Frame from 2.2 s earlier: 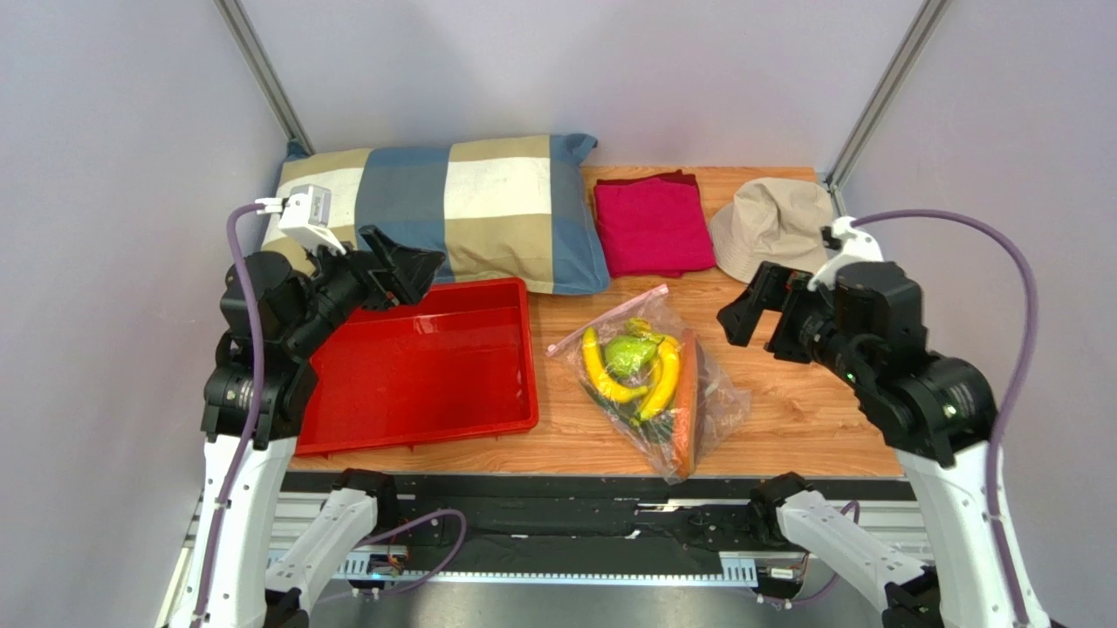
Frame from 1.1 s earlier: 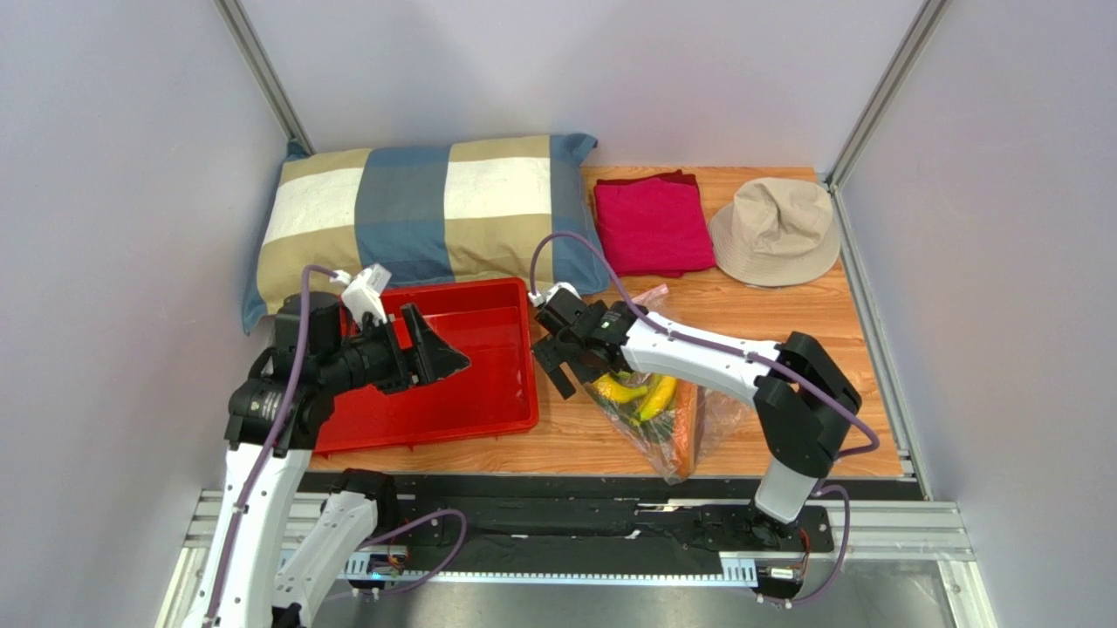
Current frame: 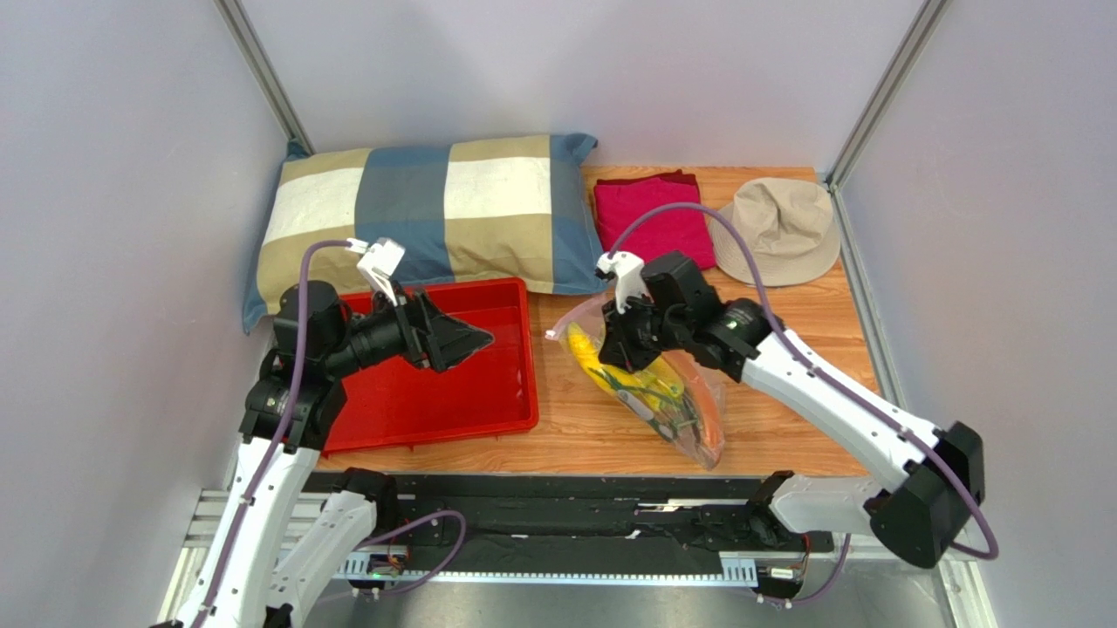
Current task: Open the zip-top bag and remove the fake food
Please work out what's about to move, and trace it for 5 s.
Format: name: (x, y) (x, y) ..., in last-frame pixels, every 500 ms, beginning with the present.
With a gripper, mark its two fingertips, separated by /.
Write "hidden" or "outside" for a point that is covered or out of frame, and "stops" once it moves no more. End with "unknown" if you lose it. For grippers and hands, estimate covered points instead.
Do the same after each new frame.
clear zip-top bag: (646, 373) (660, 404) (646, 415) (634, 409) (608, 400) (602, 403) (600, 406) (600, 406) (600, 405) (601, 404) (613, 391)
yellow banana bunch: (628, 370) (628, 396) (628, 405) (620, 406) (604, 401) (599, 407) (599, 408) (599, 408) (600, 408) (601, 407) (613, 404)
green fake fruit: (649, 372) (649, 403) (625, 413) (615, 409) (603, 398) (599, 401) (599, 401) (599, 400) (600, 399) (601, 397) (613, 389)
single yellow banana: (597, 361) (628, 397) (628, 420) (606, 427) (577, 421) (572, 426) (571, 427) (571, 427) (571, 427) (572, 426) (610, 394)
orange fake carrot: (698, 398) (688, 417) (672, 431) (657, 428) (629, 421) (625, 420) stops
robot's left gripper: (469, 325)/(493, 334) (550, 309)/(562, 345) (588, 341)/(591, 380) (605, 361)/(605, 361) (608, 360)/(608, 360) (613, 340)/(615, 353) (622, 335)/(625, 348) (627, 329)/(631, 347) (625, 346)/(625, 346) (624, 346)/(624, 346) (604, 351)/(604, 351)
robot's right gripper: (601, 358)/(601, 358) (632, 379)/(632, 379) (637, 383)/(637, 383) (637, 378)/(659, 367) (627, 354)/(647, 337) (624, 345)/(624, 345) (625, 351)/(625, 351) (624, 352)/(624, 352) (624, 353)/(624, 353) (618, 355)/(619, 355) (646, 329)/(646, 329)

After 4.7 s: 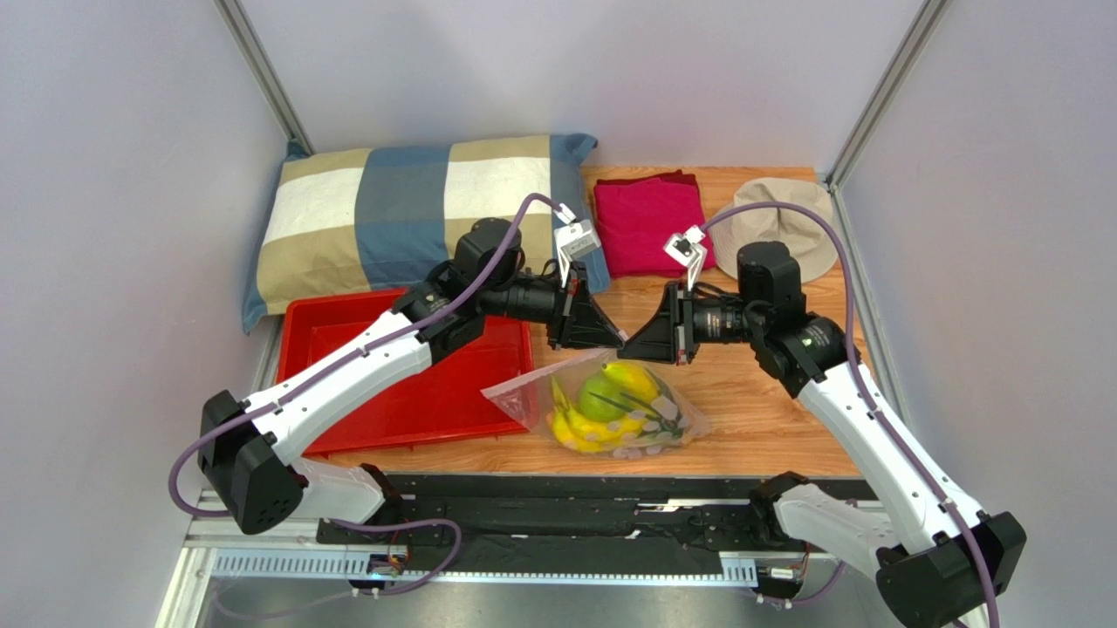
clear zip-top bag: (602, 403) (623, 381) (629, 376) (641, 380) (645, 376) (633, 373) (636, 376) (639, 380) (644, 384) (649, 384) (646, 394)
yellow banana bunch: (602, 406) (623, 402) (629, 403) (644, 413) (649, 415) (645, 407) (647, 406) (649, 413) (656, 413) (659, 410) (652, 416)
green fake fruit: (602, 396) (623, 382) (626, 382) (631, 388) (640, 386) (623, 378) (628, 380) (625, 382) (631, 385) (635, 386) (629, 394)
single yellow banana: (572, 426) (644, 367) (657, 347) (642, 344) (650, 361) (623, 342) (627, 343) (625, 351) (628, 359) (636, 366) (632, 376)
orange fake carrot: (627, 420) (614, 416) (612, 420) (627, 435) (628, 435) (631, 428) (640, 429) (642, 434) (650, 436) stops
robot's left gripper: (624, 342)/(624, 342) (567, 380)/(567, 380) (556, 402)/(556, 402) (606, 411)/(606, 411) (607, 408)/(607, 408) (621, 344)/(622, 345) (622, 365)/(626, 368) (609, 399)/(610, 402) (611, 404)/(618, 414) (624, 395)/(633, 410) (616, 404)/(626, 421)
robot's right gripper: (619, 350)/(619, 350) (664, 314)/(664, 314) (653, 297)/(659, 299) (656, 317)/(701, 340) (632, 358)/(632, 358) (634, 356)/(634, 356) (641, 359)/(641, 359) (640, 358)/(640, 358) (638, 362)/(638, 362) (645, 364)/(645, 364) (632, 366)/(632, 366)

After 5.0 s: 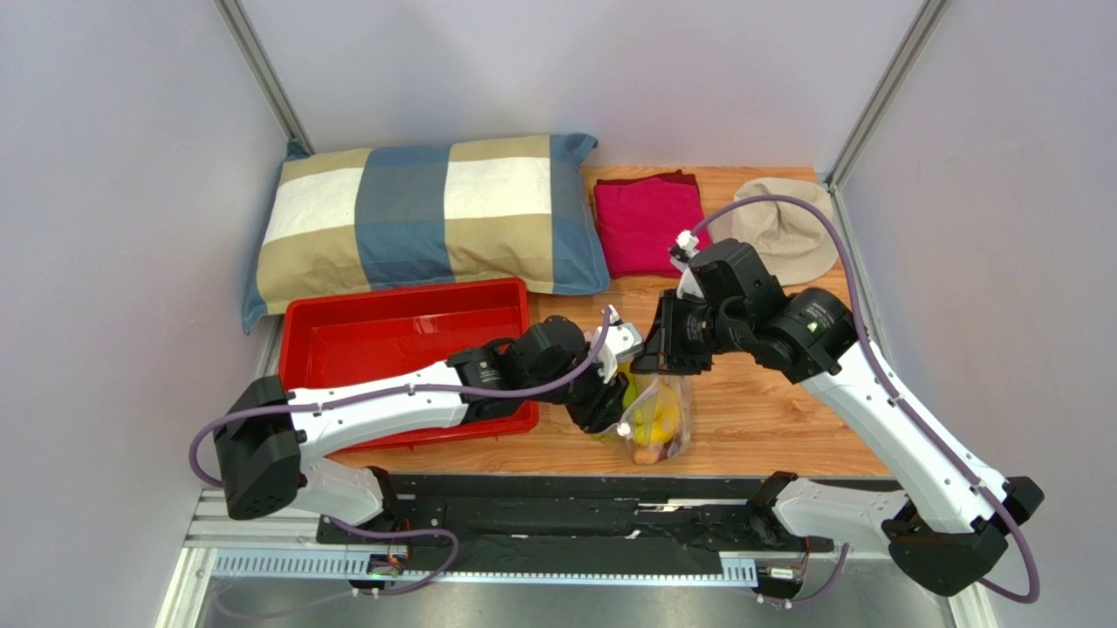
yellow banana bunch: (651, 417) (663, 422) (656, 417) (632, 383) (652, 404) (641, 386) (512, 310) (445, 337) (454, 382) (463, 394) (463, 394)
green fake fruit: (628, 394) (634, 403) (632, 400) (604, 399) (617, 408) (608, 393) (621, 386) (634, 391) (634, 394) (626, 395) (642, 407)
single yellow banana: (632, 377) (637, 387) (628, 389) (604, 384) (607, 394) (597, 381) (599, 365) (606, 370) (609, 370) (613, 365) (626, 382)
orange fake carrot: (648, 441) (661, 447) (656, 443) (620, 419) (625, 429) (616, 422) (609, 424) (622, 424) (621, 424) (617, 425) (624, 436)
dark red fake food: hidden hidden (663, 445) (621, 419) (642, 429) (635, 422) (634, 414) (647, 418) (648, 420) (639, 420) (642, 438)
robot's left gripper: (619, 405)/(628, 421) (623, 430)/(624, 433) (630, 421)/(630, 421) (622, 385)/(622, 385) (644, 393)/(644, 393) (615, 371)/(615, 371) (471, 319)/(471, 319) (436, 337)/(436, 337) (454, 343)/(483, 341) (625, 362)/(628, 367) (648, 372)/(648, 372)
robot's right gripper: (633, 366)/(633, 366) (646, 380)/(646, 380) (653, 390)/(653, 390) (666, 389)/(666, 389) (678, 384)/(678, 384) (678, 374)/(678, 374) (678, 375)/(678, 375) (678, 367)/(678, 367) (672, 370)/(672, 370) (651, 361)/(651, 361) (646, 345)/(646, 345)

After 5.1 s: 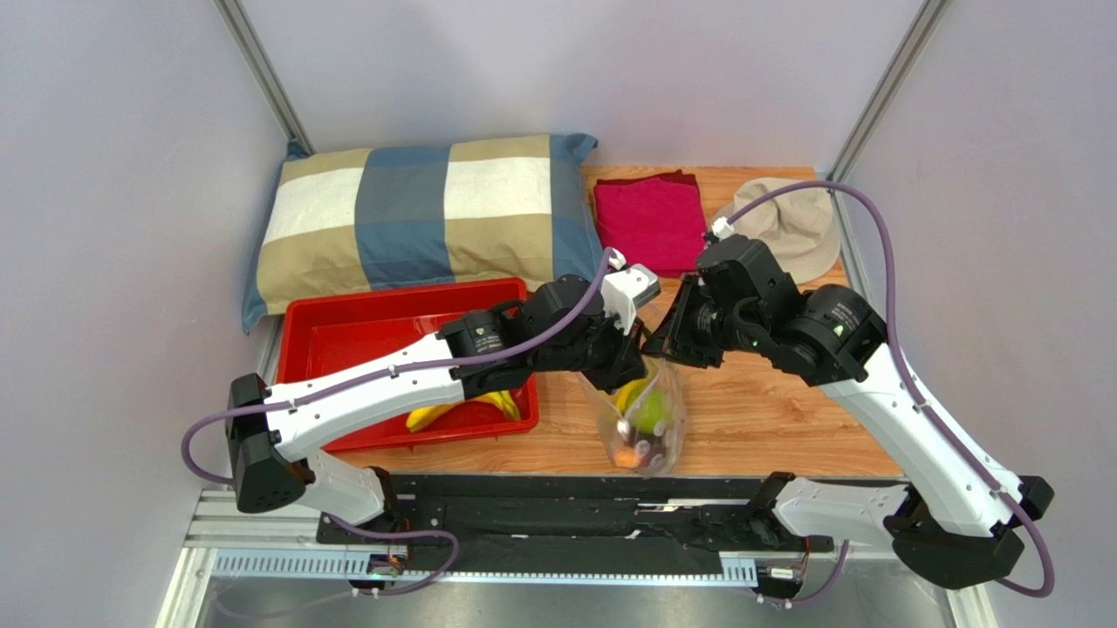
clear zip-top bag: (639, 405) (646, 418) (653, 418) (659, 424) (665, 427) (666, 423) (665, 424) (655, 424) (657, 422) (663, 426) (665, 426)
green fake fruit: (648, 410) (658, 411) (665, 415) stops
single yellow banana: (630, 387) (648, 395) (657, 400) (666, 406) (670, 404) (670, 399) (673, 398) (671, 405) stops
orange fake carrot: (627, 440) (640, 454) (646, 454) (645, 456) (649, 459) (653, 455) (656, 456) (638, 453) stops
dark red fake food: (644, 443) (652, 448) (656, 447) (659, 450) (665, 452) (669, 449) (669, 450) (656, 449) (655, 448) (662, 450) (664, 451)
robot's left gripper: (647, 372)/(647, 372) (638, 412)/(651, 426) (656, 411)/(662, 417) (650, 412)/(677, 439) (658, 412)/(686, 438) (665, 418)/(665, 418) (643, 436)/(651, 444) (649, 400)/(677, 424) (646, 402)/(683, 427) (666, 401)/(699, 422) (677, 405)/(702, 420)
robot's right gripper: (646, 348)/(646, 348) (657, 383)/(657, 383) (658, 380)/(658, 380) (664, 395)/(664, 395) (674, 409)/(674, 409) (680, 409)/(680, 409) (680, 411)/(680, 411) (659, 398)/(659, 398) stops

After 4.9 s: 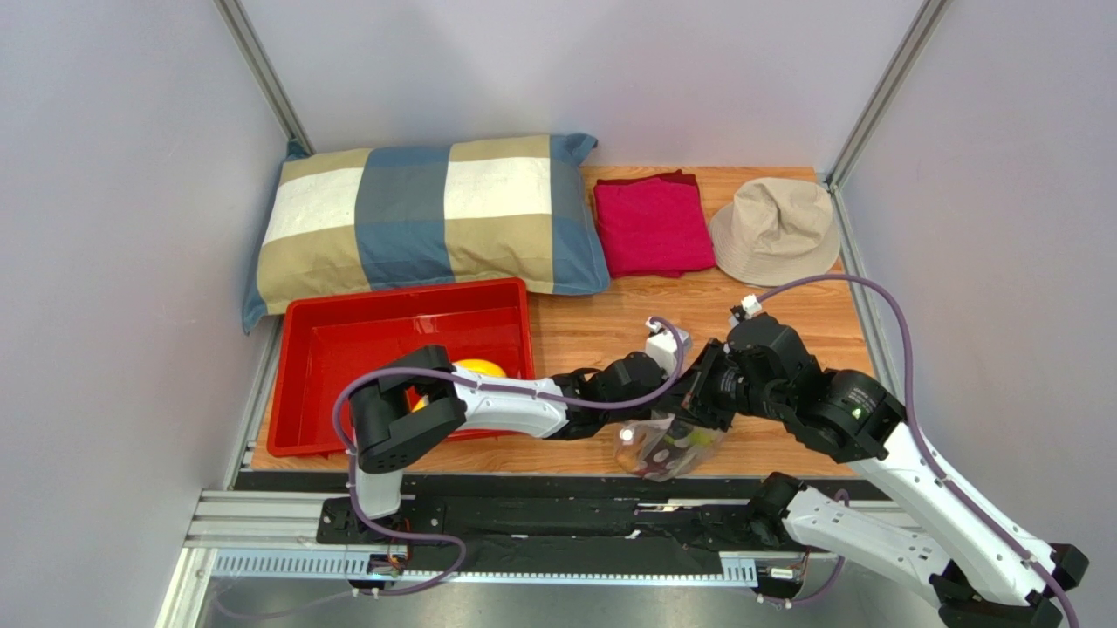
clear zip-top bag: (665, 426) (664, 422) (660, 403) (652, 395) (646, 396) (635, 398) (621, 400) (609, 408) (605, 421) (606, 412) (614, 394)
green fake fruit: (674, 417) (653, 403) (593, 379) (431, 374) (406, 400) (350, 419) (332, 420) stops
single yellow banana: (677, 413) (672, 397) (661, 386) (655, 392) (654, 392) (644, 394) (621, 395) (609, 398) (612, 404) (609, 391) (611, 381)
orange fake carrot: (639, 448) (644, 446) (649, 424) (646, 427) (646, 429) (636, 434) (612, 437) (590, 440) (578, 443) (580, 436) (597, 418)
dark red fake food: (663, 450) (665, 452) (665, 439) (663, 430) (662, 431) (655, 434) (634, 434) (614, 438) (604, 444) (602, 434) (620, 421)
robot's left gripper: (677, 405)/(703, 419) (654, 396)/(678, 417) (599, 357)/(623, 385) (401, 345)/(436, 339) (386, 375)/(434, 358) (494, 334)/(512, 336) (600, 361)/(600, 361) (612, 383)/(617, 387) (620, 370)/(637, 382) (617, 357)/(642, 367) (634, 349)/(637, 350)
robot's right gripper: (652, 404)/(652, 404) (675, 411)/(675, 411) (676, 402)/(676, 402) (649, 384)/(649, 384) (635, 389)/(635, 389) (624, 391)/(624, 391) (607, 380)/(607, 380) (594, 374)/(594, 374) (583, 367)/(583, 367) (582, 371)/(582, 371) (593, 379)/(593, 379)

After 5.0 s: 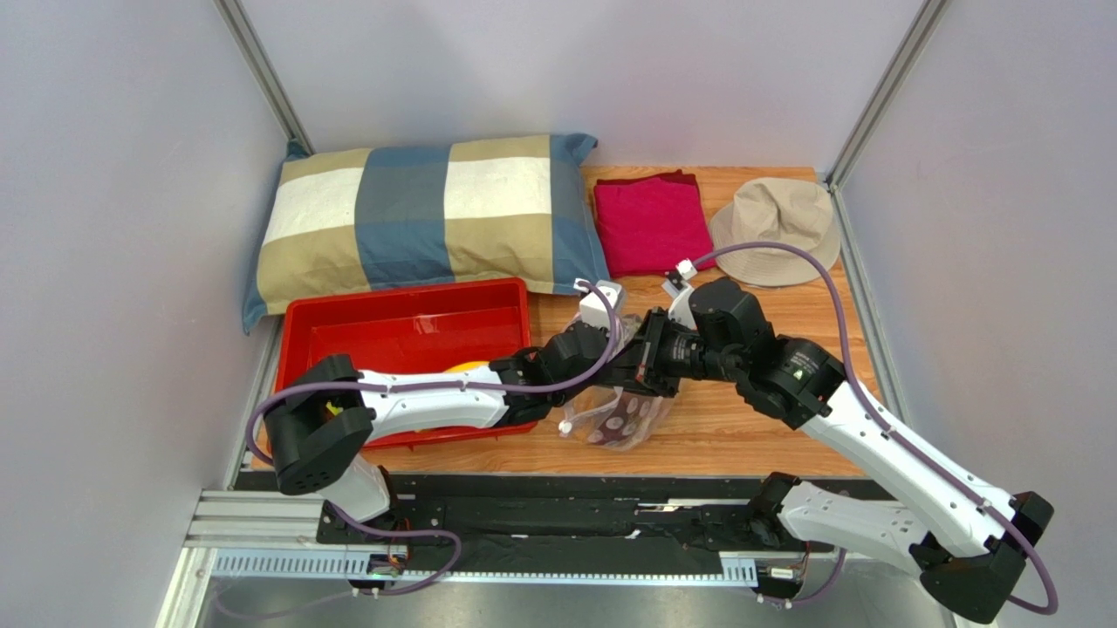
clear zip-top bag: (614, 392) (615, 400) (618, 405) (629, 382) (623, 407) (622, 406) (611, 390) (596, 385) (587, 384) (630, 405) (624, 388)
single yellow banana: (611, 380) (604, 395) (614, 387) (621, 375) (618, 398) (615, 397) (608, 369) (592, 355) (516, 291) (439, 348) (407, 362)
orange fake carrot: (599, 417) (598, 429) (590, 426) (602, 404) (590, 436) (590, 437) (585, 432) (567, 423) (564, 413) (604, 426) (609, 405)
dark red fake food: (621, 420) (621, 431) (606, 429) (619, 409) (618, 438) (616, 437) (615, 431) (589, 418) (583, 410) (621, 413) (618, 405)
robot's left gripper: (636, 349)/(638, 350) (629, 363)/(635, 367) (618, 371)/(646, 385) (644, 337)/(667, 349) (639, 352)/(663, 370) (646, 349)/(657, 356) (627, 352)/(638, 360) (609, 315)/(621, 326) (472, 244)/(487, 244) (401, 314)/(414, 307) (450, 295)/(469, 288)
robot's right gripper: (593, 379)/(593, 379) (604, 380)/(604, 380) (584, 380)/(584, 380) (582, 380)/(582, 380) (594, 368)/(594, 368) (586, 376)/(586, 376) (623, 362)/(623, 362) (635, 369)/(635, 369) (644, 372)/(644, 372) (657, 382)/(657, 382) (646, 367)/(646, 367)

